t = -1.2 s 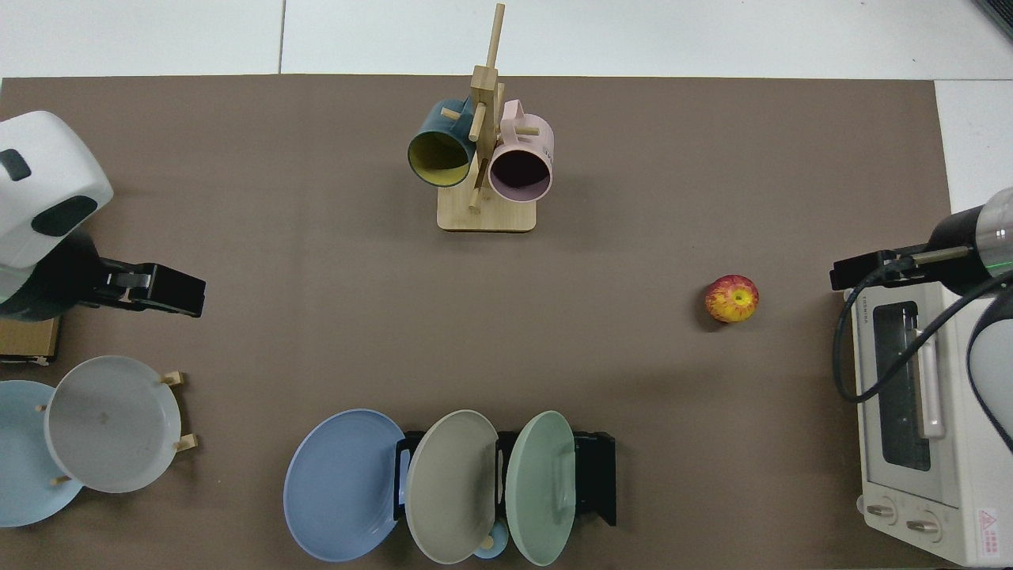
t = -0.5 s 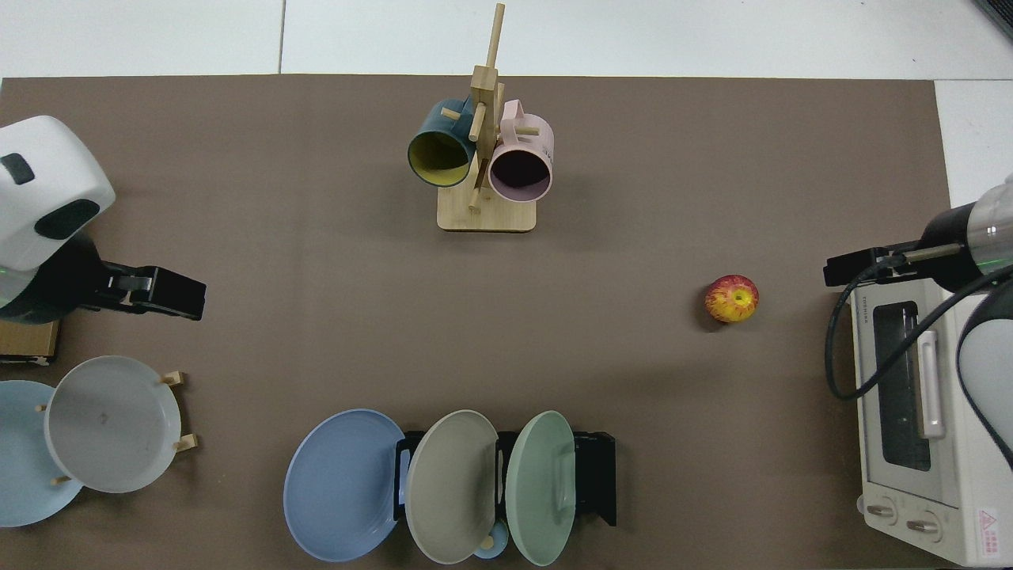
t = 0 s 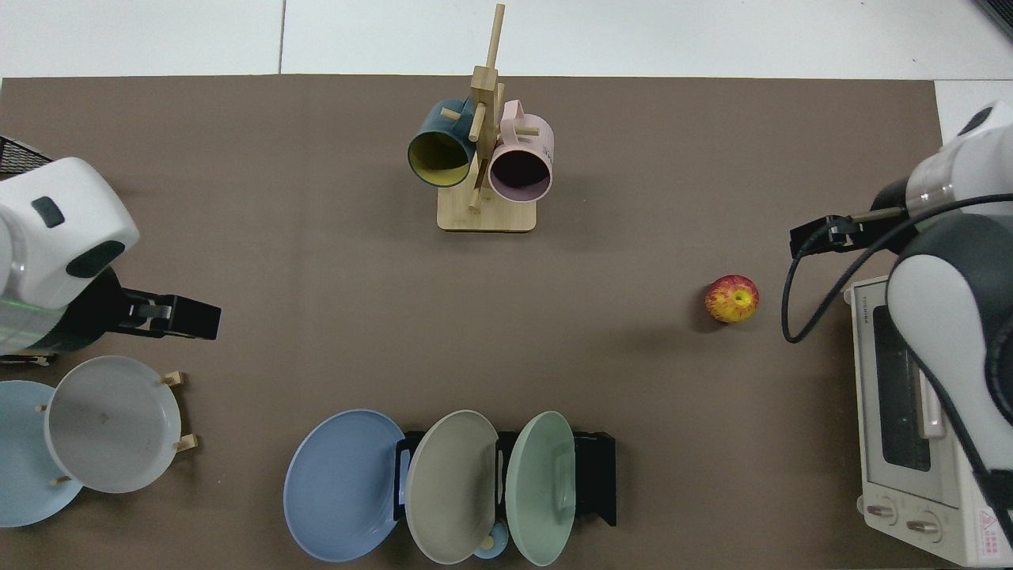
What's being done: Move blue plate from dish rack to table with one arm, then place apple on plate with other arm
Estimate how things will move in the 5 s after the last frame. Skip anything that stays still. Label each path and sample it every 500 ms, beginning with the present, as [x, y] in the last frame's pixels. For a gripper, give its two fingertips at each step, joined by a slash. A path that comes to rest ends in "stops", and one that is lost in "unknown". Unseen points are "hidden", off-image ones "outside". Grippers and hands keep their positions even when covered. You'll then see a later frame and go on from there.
blue plate: [345, 484] [345, 484] [345, 484] [345, 484] [348, 489] [340, 468] [334, 410] [372, 317] [443, 306] [488, 324] [495, 328]
red and yellow apple: [731, 299] [731, 299] [731, 299] [731, 299] hidden hidden [752, 274] [790, 261] [812, 254] [797, 255] [780, 260]
robot's left gripper: [210, 330]/[118, 322] [286, 404]/[208, 394] [316, 451]/[248, 442] [331, 465]/[278, 457] [325, 475]/[312, 473] [311, 479]/[300, 478] [291, 394]/[280, 393] [332, 311]/[323, 312] [408, 301]/[399, 302] [455, 318]/[444, 319] [435, 323]/[400, 321]
robot's right gripper: [869, 243]/[797, 250] [794, 221]/[731, 229] [762, 263]/[706, 270] [759, 284]/[705, 291] [754, 299]/[701, 305] [750, 300]/[706, 305] [770, 271]/[722, 276] [816, 265]/[762, 267] [830, 257]/[774, 256] [815, 260]/[758, 257] [806, 264]/[750, 261]

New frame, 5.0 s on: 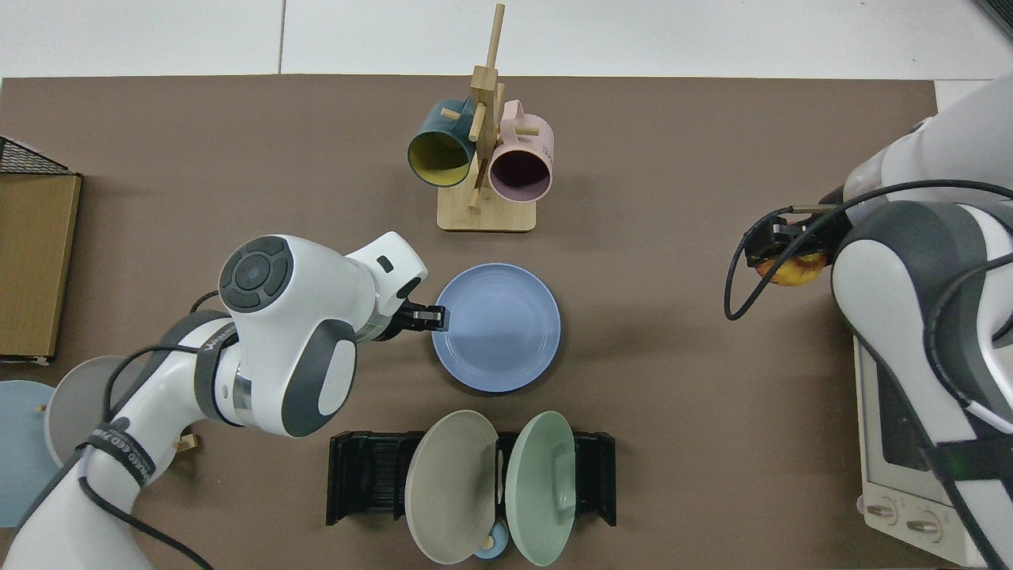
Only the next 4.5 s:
red and yellow apple: [791, 260] [664, 265] [559, 299] hidden hidden [489, 321] stops
robot's left gripper: [443, 324]/[408, 322] [307, 323]/[259, 318] [232, 321]/[144, 309] [207, 321]/[119, 314] [197, 320]/[108, 315] stops
robot's right gripper: [810, 263]/[753, 260] [687, 271]/[631, 265] [579, 307]/[525, 296] [501, 329]/[454, 315] [505, 332]/[461, 318] [520, 324]/[465, 305] [549, 272]/[485, 256] [732, 216]/[667, 220] [891, 215]/[823, 226] [918, 235]/[844, 247]

